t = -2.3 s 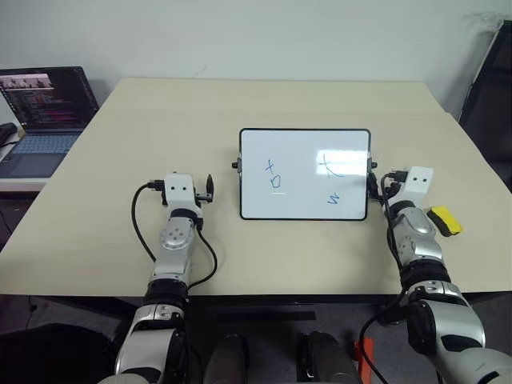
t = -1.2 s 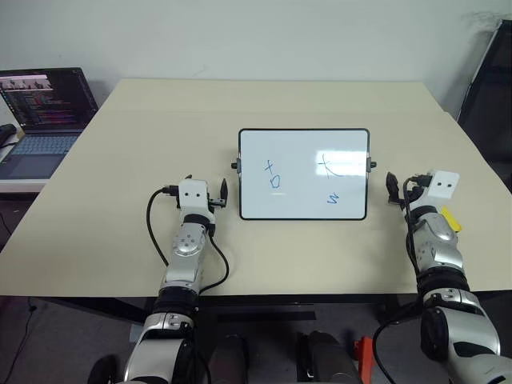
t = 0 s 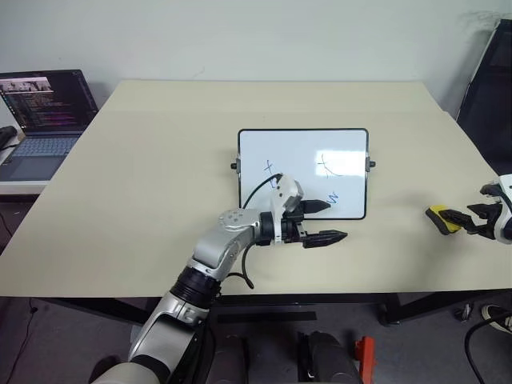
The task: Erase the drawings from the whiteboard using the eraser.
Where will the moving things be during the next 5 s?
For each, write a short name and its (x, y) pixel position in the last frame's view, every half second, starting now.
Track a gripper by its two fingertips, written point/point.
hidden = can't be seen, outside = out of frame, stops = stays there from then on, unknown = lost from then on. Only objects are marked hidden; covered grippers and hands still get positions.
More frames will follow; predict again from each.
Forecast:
yellow and black eraser: (444, 221) (444, 221) (444, 221) (444, 221) (444, 221) (442, 214) (430, 178) (377, 154) (296, 148) (275, 142) (277, 146)
left gripper: (347, 234)/(331, 205) (349, 239)/(332, 210) (345, 242)/(329, 212) (344, 244)/(328, 214) (344, 245)/(328, 216) (337, 241)/(321, 211) (302, 219)/(285, 189) (263, 205)/(243, 176) (236, 202)/(212, 176) (236, 202)/(212, 174) (241, 208)/(218, 180)
right gripper: (438, 212)/(466, 206) (433, 216)/(460, 210) (427, 221)/(454, 213) (428, 220)/(454, 212) (436, 219)/(456, 213) (442, 216)/(451, 211) (430, 182)/(441, 176) (377, 161)/(388, 151) (296, 155)/(305, 142) (274, 150)/(282, 137) (276, 153)/(283, 140)

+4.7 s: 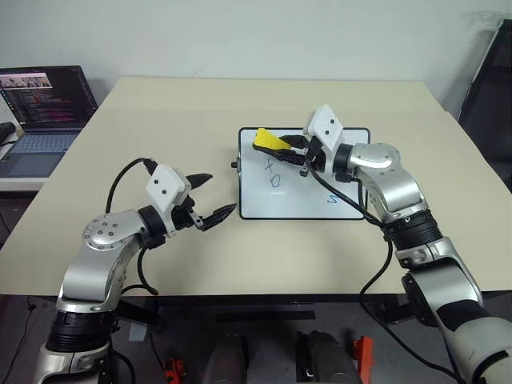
yellow and black eraser: (273, 143) (280, 147) (282, 146) (276, 178) (274, 195) (278, 159) (303, 159) (364, 176) (389, 191) (369, 174) (349, 157)
left gripper: (237, 204)/(213, 176) (244, 210)/(222, 182) (245, 214)/(223, 186) (245, 215)/(223, 188) (246, 214)/(225, 186) (245, 210)/(223, 182) (250, 206)/(228, 176) (242, 202)/(222, 170) (232, 202)/(212, 170) stops
right gripper: (273, 151)/(280, 138) (278, 154)/(285, 141) (281, 153)/(286, 139) (274, 183)/(278, 170) (272, 201)/(276, 187) (278, 166)/(282, 153) (302, 167)/(308, 153) (364, 183)/(372, 169) (389, 198)/(397, 185) (368, 181)/(377, 168) (348, 164)/(356, 152)

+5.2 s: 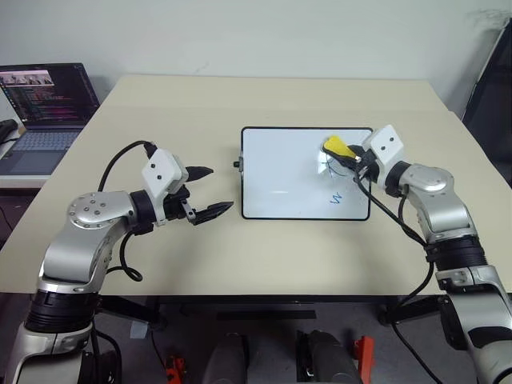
yellow and black eraser: (341, 150) (334, 160) (321, 187) (327, 167) (333, 169) (354, 166) (391, 165) (402, 171) (413, 177) (410, 176) (364, 176)
right gripper: (339, 158)/(348, 146) (332, 167)/(341, 156) (319, 194)/(326, 181) (325, 175)/(333, 162) (331, 176)/(340, 164) (353, 173)/(361, 161) (390, 174)/(399, 161) (402, 179)/(410, 166) (413, 184)/(422, 172) (410, 183)/(418, 170) (363, 183)/(372, 172)

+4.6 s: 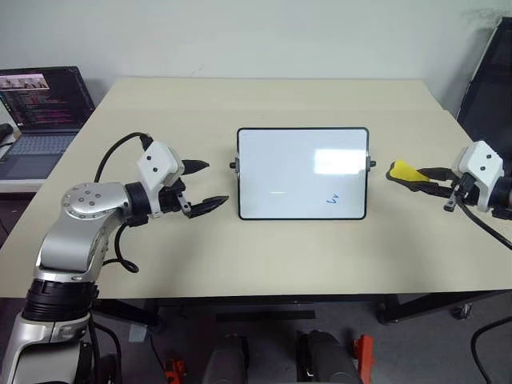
yellow and black eraser: (408, 175) (354, 176) (342, 194) (330, 209) (346, 179) (398, 192) (450, 205) (436, 208) (430, 202) (427, 198) (427, 198)
left gripper: (230, 196)/(210, 165) (232, 198)/(212, 166) (236, 207)/(218, 176) (238, 208)/(221, 176) (242, 206)/(224, 174) (296, 218)/(281, 183) (350, 230)/(338, 192) (341, 235)/(329, 199) (339, 236)/(327, 200) (337, 238)/(325, 202) (307, 148)/(278, 123)
right gripper: (408, 182)/(417, 170) (352, 183)/(361, 172) (339, 201)/(347, 189) (329, 215)/(336, 203) (345, 186)/(354, 176) (398, 197)/(408, 190) (450, 208)/(462, 204) (436, 210)/(448, 206) (429, 204)/(441, 200) (422, 200)/(444, 194) (414, 170)/(446, 163)

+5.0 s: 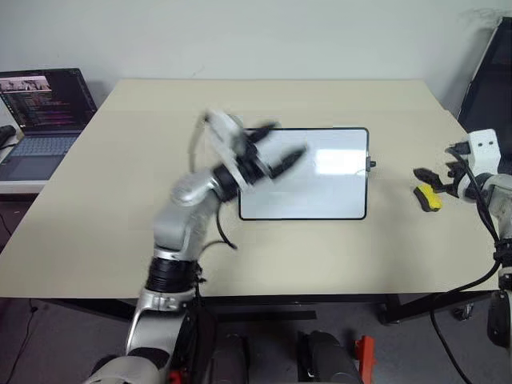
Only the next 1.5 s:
left gripper: (307, 148)/(278, 123) (190, 145)/(150, 145) (218, 190)/(186, 186) (215, 181)/(181, 179)
right gripper: (414, 170)/(446, 163) (387, 180)/(422, 179) (378, 196)/(406, 196) (372, 194)/(401, 195)

